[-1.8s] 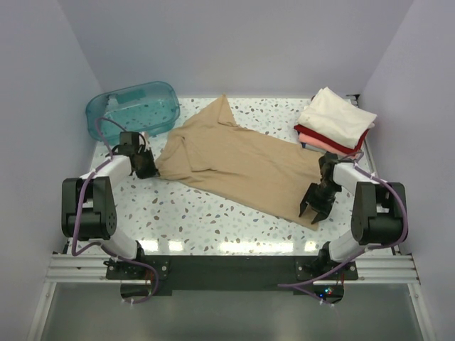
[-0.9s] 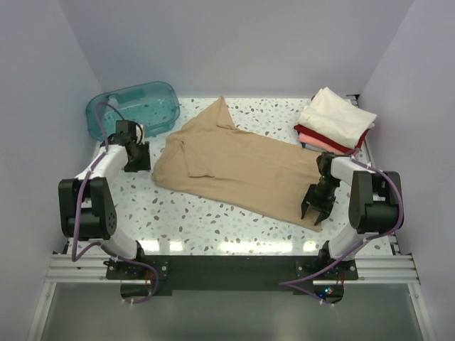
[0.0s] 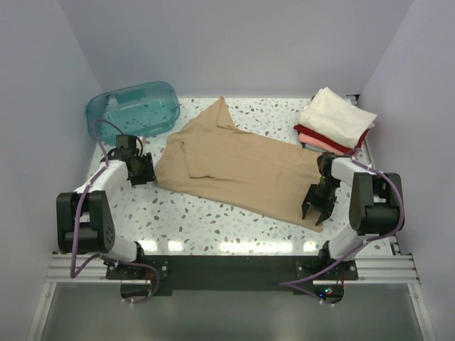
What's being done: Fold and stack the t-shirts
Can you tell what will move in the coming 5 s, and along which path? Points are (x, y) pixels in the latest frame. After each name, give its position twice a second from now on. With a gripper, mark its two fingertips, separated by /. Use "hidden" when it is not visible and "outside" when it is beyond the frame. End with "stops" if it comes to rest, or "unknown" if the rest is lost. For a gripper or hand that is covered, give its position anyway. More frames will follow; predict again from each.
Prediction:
tan t-shirt: (238, 165) (238, 165) (238, 165) (238, 166) (238, 167) (238, 168) (239, 169) (240, 173) stops
robot's left gripper: (147, 183)/(157, 180) (153, 179)/(157, 178) (156, 178)/(156, 178) (150, 179)/(150, 179) (138, 189)/(149, 189) (146, 166)/(158, 164) (173, 192)/(182, 188) (162, 200)/(171, 196) (161, 185)/(170, 181) (186, 188)/(194, 186) (188, 186)/(195, 184)
robot's right gripper: (304, 218)/(316, 224) (304, 218)/(316, 224) (305, 218)/(317, 224) (305, 219)/(317, 224) (307, 219)/(319, 225) (309, 207)/(322, 211) (300, 201)/(312, 206) (297, 215)/(309, 220) (296, 217)/(308, 223) (295, 203)/(307, 209) (295, 204)/(307, 209)

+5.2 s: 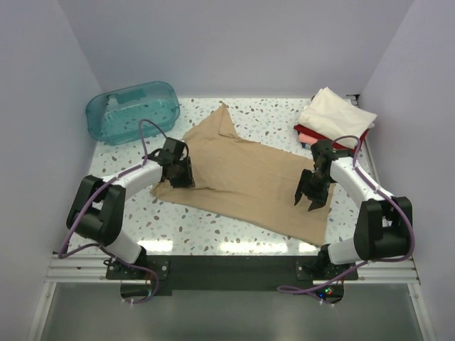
tan t-shirt: (240, 176) (240, 176) (240, 176) (240, 176) (240, 176) (240, 176) (239, 179) (235, 191) (232, 199) stops
robot's left gripper: (189, 186)/(195, 185) (195, 185)/(195, 185) (205, 171)/(205, 171) (217, 166)/(217, 166) (220, 163)/(230, 162) (197, 155)/(211, 151) (183, 177)/(197, 172) (175, 195)/(189, 187) (169, 212)/(182, 200) (166, 184)/(181, 174) (175, 150)/(191, 143)
robot's right gripper: (295, 204)/(307, 209) (296, 204)/(308, 209) (295, 202)/(308, 207) (295, 202)/(307, 207) (295, 202)/(307, 207) (292, 194)/(305, 199) (290, 205)/(302, 209) (289, 211)/(301, 216) (288, 215)/(300, 220) (296, 193)/(309, 197) (321, 175)/(330, 179)

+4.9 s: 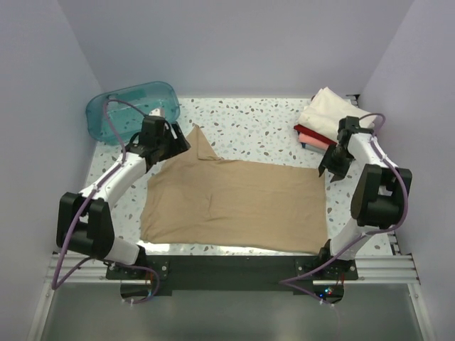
tan t-shirt: (232, 200) (232, 200) (232, 200) (232, 200) (232, 200) (232, 200) (232, 200) (232, 196) (233, 185) (233, 184) (235, 187)
robot's left gripper: (174, 152)/(189, 145) (180, 138)/(195, 132) (189, 128)/(203, 122) (195, 119)/(205, 115) (194, 126)/(204, 122) (194, 126)/(199, 125) (196, 126)/(196, 126) (198, 120)/(198, 120) (201, 104)/(201, 104) (192, 116)/(192, 116) (180, 132)/(180, 132)
robot's right gripper: (320, 175)/(330, 180) (322, 169)/(328, 172) (322, 170)/(323, 170) (322, 170)/(322, 170) (321, 169)/(321, 169) (320, 169)/(320, 169) (320, 169)/(320, 169) (320, 164)/(320, 164) (320, 155)/(320, 155) (318, 152)/(318, 152) (319, 161)/(319, 161)

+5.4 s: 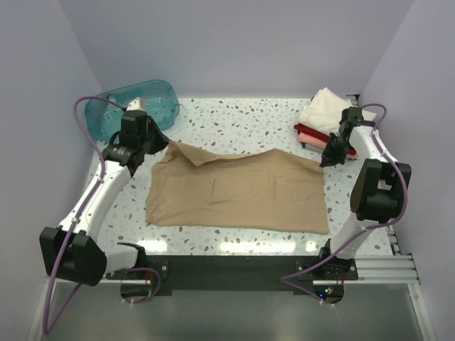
tan t-shirt: (237, 190) (236, 194) (236, 198) (235, 199) (235, 200) (235, 200) (235, 200) (235, 200) (233, 198) stops
robot's left gripper: (168, 139)/(168, 139) (159, 151)/(159, 151) (157, 159)/(157, 159) (159, 164)/(159, 164) (170, 158)/(170, 158) (173, 160)/(173, 160) (170, 166)/(170, 166) (171, 167)/(171, 167) (171, 167)/(171, 167) (170, 163)/(170, 163) (169, 173)/(169, 173)
robot's right gripper: (322, 165)/(322, 165) (322, 178)/(322, 178) (326, 184)/(326, 184) (323, 175)/(335, 179) (255, 163)/(265, 163) (197, 182)/(205, 179) (187, 197)/(194, 194) (188, 196)/(195, 192) (189, 187)/(191, 187) (192, 187)/(192, 187) (202, 192)/(202, 192)

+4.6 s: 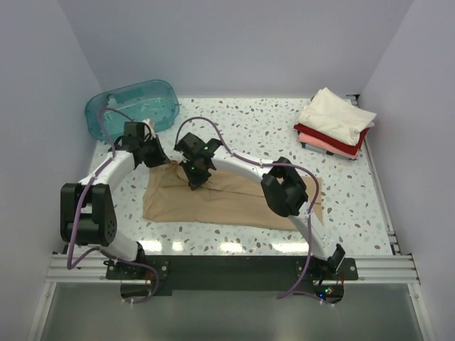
tan t-shirt: (232, 197) (232, 197) (232, 197) (232, 197) (232, 197) (236, 195) (244, 189) (252, 182) (252, 182) (252, 182) (248, 180)
robot's left gripper: (170, 161)/(170, 161) (168, 180)/(168, 180) (168, 203)/(168, 203) (165, 199)/(173, 194) (175, 182)/(182, 177) (187, 180)/(194, 175) (207, 160)/(215, 156) (221, 141)/(227, 138) (218, 139)/(224, 136) (214, 160)/(220, 157) (218, 147)/(223, 143)
robot's right gripper: (193, 188)/(193, 188) (206, 196)/(206, 196) (214, 206)/(215, 206) (213, 209)/(222, 203) (251, 182)/(262, 180) (263, 188)/(275, 188) (273, 193)/(285, 192) (275, 187)/(288, 187) (277, 193)/(289, 192) (277, 195)/(288, 195) (266, 199)/(277, 200)

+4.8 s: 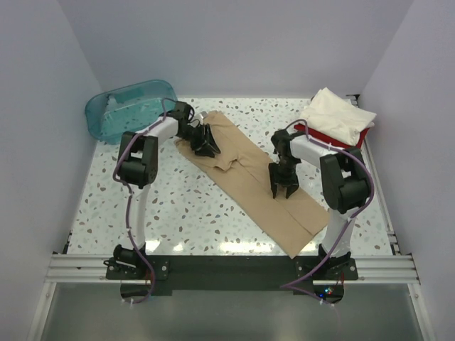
tan t-shirt: (252, 181) (243, 178) (235, 173) (233, 171) (233, 171) (233, 171) (233, 171) (233, 171) (233, 171) (233, 166) (233, 160)
robot's left gripper: (214, 156)/(220, 152) (222, 138)/(226, 134) (225, 128)/(229, 125) (220, 118)/(226, 114) (204, 159)/(213, 158) (188, 206)/(198, 205) (193, 232)/(204, 232) (198, 240)/(208, 239) (202, 241)/(203, 241) (204, 229)/(205, 229) (212, 205)/(212, 205)
robot's right gripper: (274, 197)/(285, 198) (252, 203)/(264, 204) (235, 201)/(247, 202) (252, 214)/(264, 212) (256, 240)/(267, 237) (261, 243)/(267, 242) (264, 245)/(265, 244) (264, 245)/(265, 244) (264, 245)/(265, 245) (261, 233)/(261, 233) (263, 207)/(263, 207)

